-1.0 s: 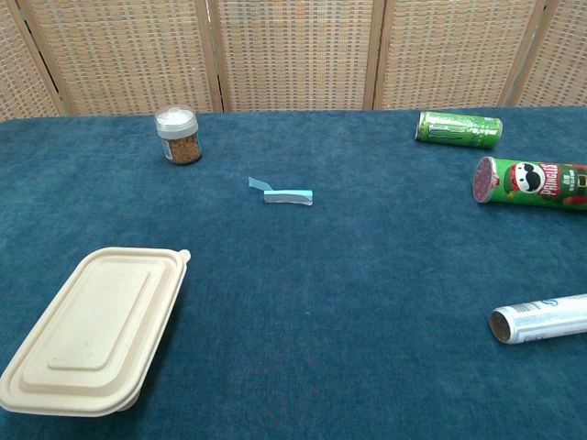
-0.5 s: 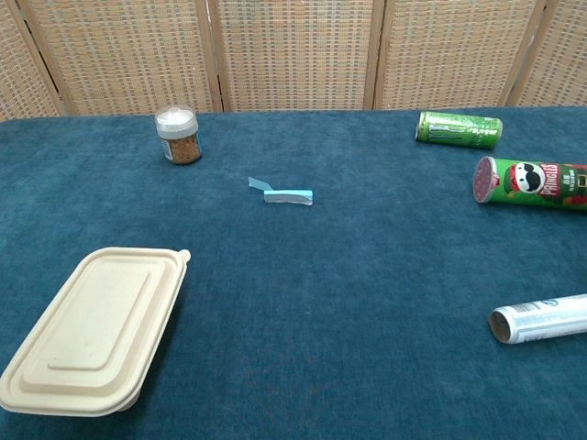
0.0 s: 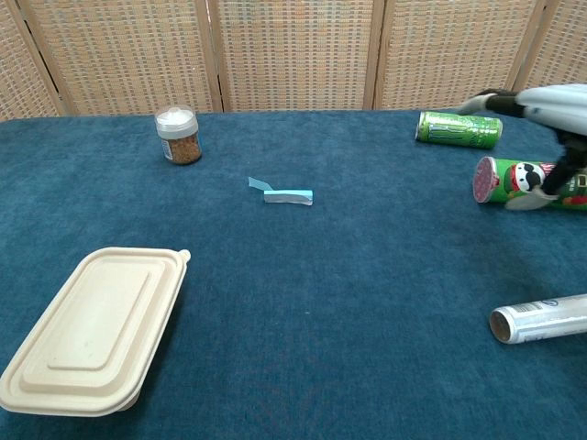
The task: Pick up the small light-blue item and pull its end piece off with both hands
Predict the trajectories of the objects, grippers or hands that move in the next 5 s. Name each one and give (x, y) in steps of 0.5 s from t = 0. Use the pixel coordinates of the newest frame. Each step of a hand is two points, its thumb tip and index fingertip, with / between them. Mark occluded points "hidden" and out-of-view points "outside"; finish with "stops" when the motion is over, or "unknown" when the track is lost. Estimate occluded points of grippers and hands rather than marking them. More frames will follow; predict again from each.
light-blue sticky note pad: (288, 196) (288, 196) (288, 196) (287, 197) (282, 197) (267, 184) (278, 174) (281, 178) (271, 180) stops
light-blue paper strip: (260, 184) (260, 184) (260, 184) (261, 184) (261, 180) (242, 170) (247, 160) (248, 165) (234, 168) stops
left robot hand: outside outside outside outside outside outside (3, 115)/(44, 30) (87, 126)/(117, 79) (155, 156)/(188, 116) (187, 173)/(229, 127) (205, 178)/(230, 148)
right robot hand: (507, 205)/(458, 112) (353, 197)/(339, 160) (320, 202)/(312, 177) (300, 204)/(297, 190) (294, 204)/(292, 192) (280, 190)/(278, 180) (292, 178)/(289, 167) (295, 182)/(292, 171) (284, 183)/(282, 172) stops

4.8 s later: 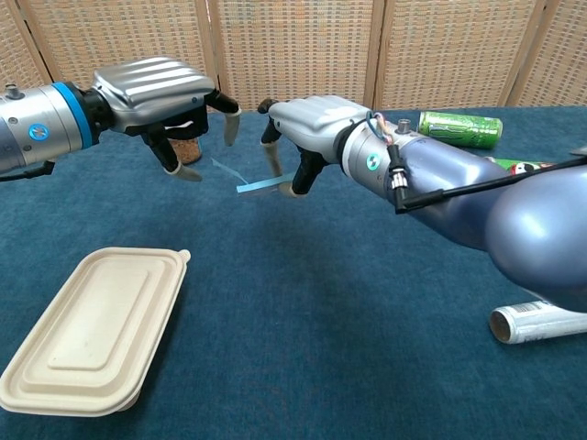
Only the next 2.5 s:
light-blue sticky note pad: (266, 185) (271, 182) (276, 179) (283, 175) (306, 175) (326, 205)
light-blue paper strip: (230, 171) (235, 170) (240, 169) (244, 170) (150, 158) (140, 186)
left robot hand: (200, 179)/(229, 144) (214, 177)/(230, 155) (228, 174)/(234, 163) (234, 170)/(237, 165) (142, 156)/(144, 151) (77, 160)/(118, 94)
right robot hand: (281, 187)/(278, 176) (285, 185)/(283, 174) (290, 181)/(288, 171) (297, 177)/(295, 167) (318, 177)/(316, 167) (342, 181)/(314, 113)

